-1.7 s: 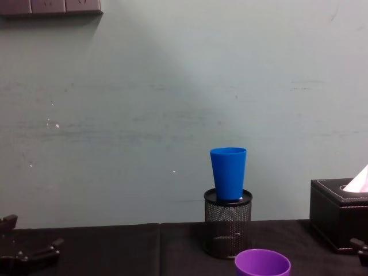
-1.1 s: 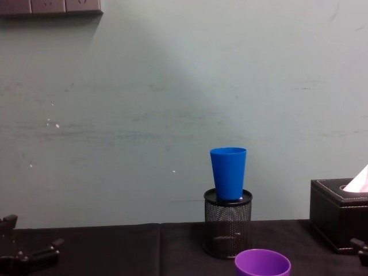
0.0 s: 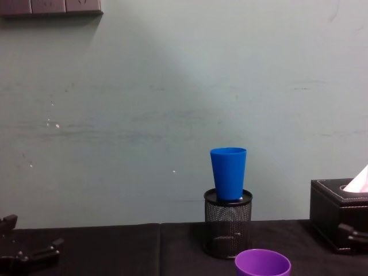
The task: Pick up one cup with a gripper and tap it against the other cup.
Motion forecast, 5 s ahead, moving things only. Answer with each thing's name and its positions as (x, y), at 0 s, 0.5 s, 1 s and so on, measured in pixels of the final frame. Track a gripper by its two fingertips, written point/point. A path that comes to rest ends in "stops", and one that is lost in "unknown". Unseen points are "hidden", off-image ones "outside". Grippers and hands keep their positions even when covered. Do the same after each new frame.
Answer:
purple plastic cup: (262, 273) (262, 273) (262, 273) (262, 273) (262, 273) (262, 273) (262, 266) (261, 239) (258, 207) (257, 194) (257, 193)
robot's right gripper: (342, 231)/outside outside/(350, 259) outside outside/(281, 264) outside/(264, 254) outside/(261, 257) outside/(259, 257) (238, 231)/(258, 211) (234, 190)/(254, 175) (234, 178)/(254, 164) (234, 178)/(254, 165)

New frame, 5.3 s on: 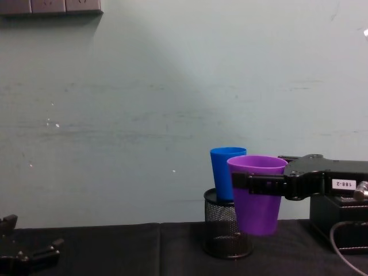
purple plastic cup: (257, 193) (257, 193) (257, 193) (257, 193) (257, 193) (251, 191) (244, 188) (240, 186) (240, 183) (240, 176) (239, 174)
robot's right gripper: (234, 179)/(254, 165) (234, 179)/(254, 165) (234, 179)/(254, 165) (234, 179)/(254, 165) (234, 179)/(254, 165) (230, 179)/(250, 165) (224, 172)/(244, 162) (221, 174)/(242, 166) (220, 170)/(241, 162) (218, 162)/(239, 154) (218, 162)/(238, 154)

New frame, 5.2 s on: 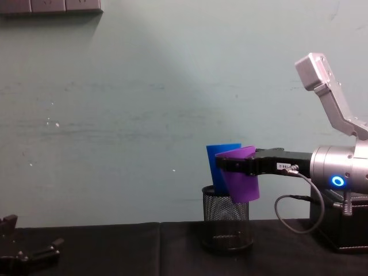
purple plastic cup: (239, 174) (239, 174) (239, 174) (239, 174) (239, 174) (239, 174) (239, 174) (239, 174) (239, 174) (240, 178) (244, 190)

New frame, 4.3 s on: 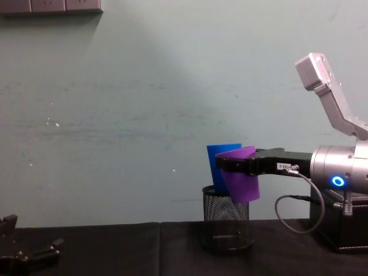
purple plastic cup: (239, 174) (242, 186) (245, 197) (251, 219) (254, 254) (252, 267) (253, 268) (254, 270) (256, 271) (262, 272) (265, 273)
robot's right gripper: (218, 162)/(238, 154) (219, 162)/(239, 154) (218, 166)/(238, 158) (225, 203)/(242, 189) (231, 251)/(245, 231) (231, 270)/(245, 249) (231, 271)/(246, 249) (229, 275)/(249, 246) (229, 268)/(249, 239) (228, 242)/(249, 213) (239, 205)/(265, 185)

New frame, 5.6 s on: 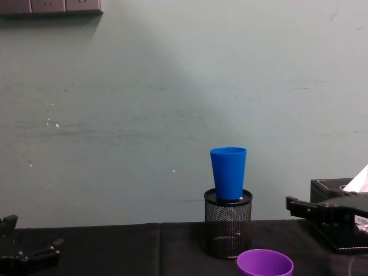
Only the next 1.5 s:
robot's right gripper: (288, 203)/(329, 194) (301, 210)/(344, 203) stops

